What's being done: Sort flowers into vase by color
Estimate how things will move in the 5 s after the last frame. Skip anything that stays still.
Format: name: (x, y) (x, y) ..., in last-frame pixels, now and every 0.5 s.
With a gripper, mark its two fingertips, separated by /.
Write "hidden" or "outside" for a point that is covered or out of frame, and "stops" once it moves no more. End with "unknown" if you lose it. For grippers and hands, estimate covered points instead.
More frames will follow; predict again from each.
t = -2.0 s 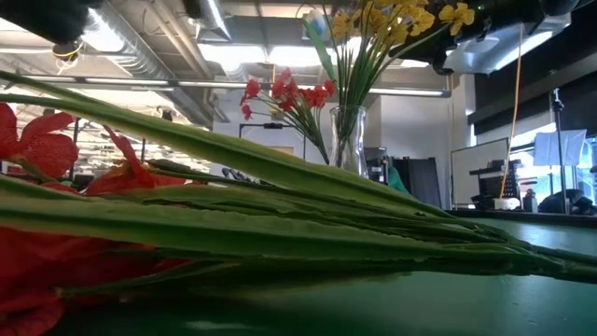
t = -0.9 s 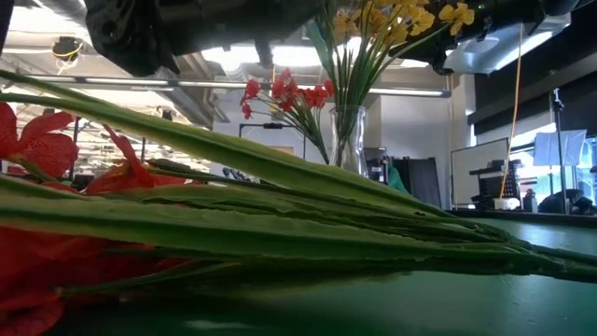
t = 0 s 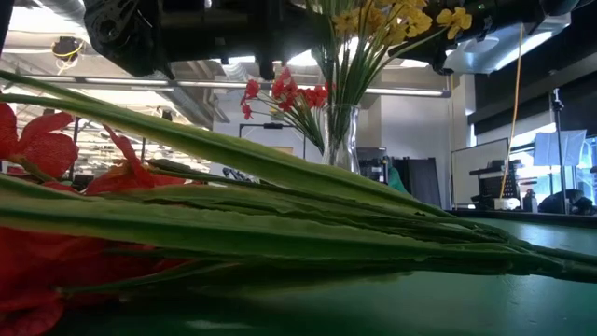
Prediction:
yellow flower bunch: (340, 39) (339, 52) (338, 65) stops
robot's left gripper: (331, 29)/(334, 22) (324, 54)/(331, 40) (272, 61)/(276, 48) (189, 115)/(195, 103) (67, 144)/(74, 121) outside outside outside outside (118, 47)/(118, 47) outside
robot's right gripper: (389, 39)/(390, 53) (389, 40)/(390, 54) (390, 40)/(390, 54) (390, 41)/(390, 55) (391, 42)/(390, 57) (390, 42)/(390, 57) (390, 42)/(391, 57) (390, 42)/(391, 57) (390, 37)/(390, 52) outside outside

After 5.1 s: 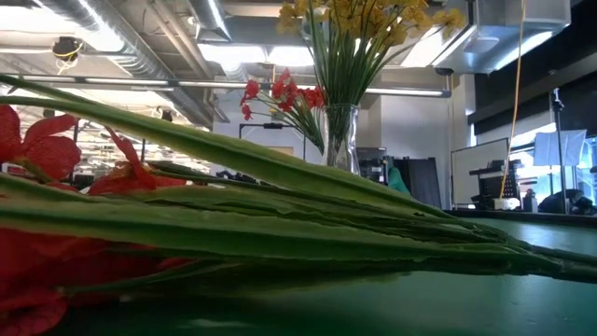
robot's left gripper: outside (208, 4)/(208, 4) (220, 13)/(220, 13) outside outside (229, 1)/(229, 1) (230, 2)/outside outside outside outside outside
robot's right gripper: outside outside outside outside outside outside outside (323, 7)/(323, 7) outside outside outside

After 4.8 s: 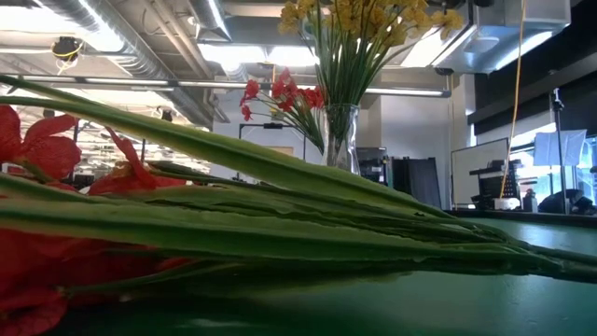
robot's right gripper: outside outside outside outside outside/(328, 3) outside (321, 18)/(321, 30) (322, 22)/(321, 27) (322, 25)/(322, 25) (325, 19)/(325, 19) (358, 5)/(358, 5)

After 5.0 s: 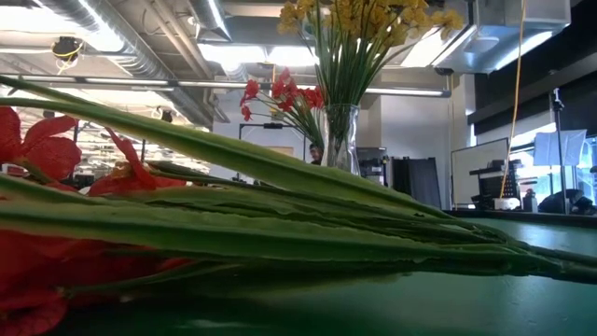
dark red tulip: hidden hidden (338, 67) (326, 80) (322, 89) (317, 97) (315, 103) (328, 108) (325, 114) (312, 125) (298, 136)
robot's left gripper: outside (239, 2)/outside (240, 18)/(246, 6) (239, 21)/(246, 8) (239, 21)/(246, 8) (239, 21)/(246, 9) (239, 23)/(246, 11) (239, 24)/(246, 12) (238, 28)/(245, 16) (238, 33)/(245, 22) (238, 57)/(245, 49)
robot's right gripper: (358, 5)/(358, 5) (379, 52)/(379, 52) (352, 102)/(352, 102) (333, 144)/(333, 144) (328, 136)/(328, 136) (324, 152)/(324, 152) (327, 159)/(328, 159) (337, 166)/(338, 166) (335, 161)/(339, 168) (360, 126)/(364, 136) (400, 85)/(401, 97)

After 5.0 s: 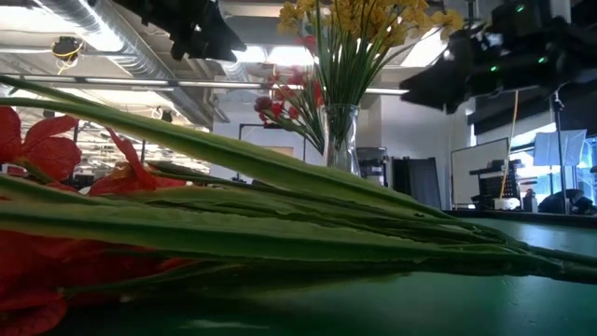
red flower bunch with long leaves: (201, 215) (201, 215) (201, 215) (201, 215) (201, 215) (201, 215) (201, 215) (201, 215) (194, 209) (176, 122) hidden
robot's left gripper: (238, 57)/(245, 49) (239, 58)/(246, 49) (239, 58)/(246, 49) (238, 59)/(245, 51) (238, 59)/(246, 51) (237, 61)/(245, 53) (236, 65)/(244, 55) (231, 72)/(240, 63) (227, 79)/(236, 70) (225, 83)/(234, 74) (223, 75)/(231, 66)
robot's right gripper: (400, 85)/(401, 97) (446, 31)/(434, 50) outside outside/(442, 18) outside outside/(503, 85) outside/(507, 201) (595, 189)/(480, 214) (561, 315)/(465, 286) (488, 257)/(482, 255) outside

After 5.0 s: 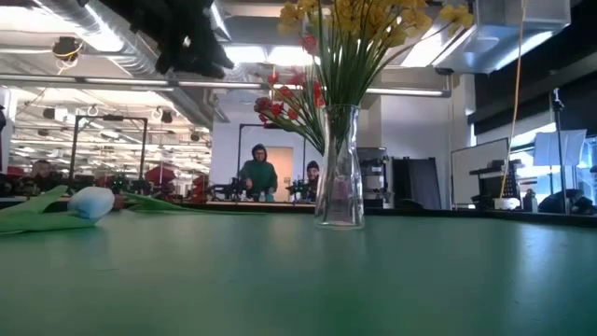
red flower bunch with long leaves: hidden hidden hidden hidden (374, 19) (349, 42) (337, 51) (343, 33) (347, 21) (345, 19) (341, 17)
robot's left gripper: (223, 75)/(231, 66) (229, 58)/(235, 46) (228, 58)/(233, 46) (226, 61)/(231, 50) (228, 58)/(233, 47) (235, 44)/(240, 31) (242, 22)/(248, 8) (255, 13)/outside (306, 8)/outside (332, 16)/(337, 3) (334, 13)/(336, 7)
robot's right gripper: outside outside outside outside (370, 47)/(370, 47) (352, 90)/(352, 90) (333, 89)/(333, 89) (341, 52)/(341, 52) (347, 35)/(347, 36) (341, 37)/(340, 37) (332, 35)/(332, 36)

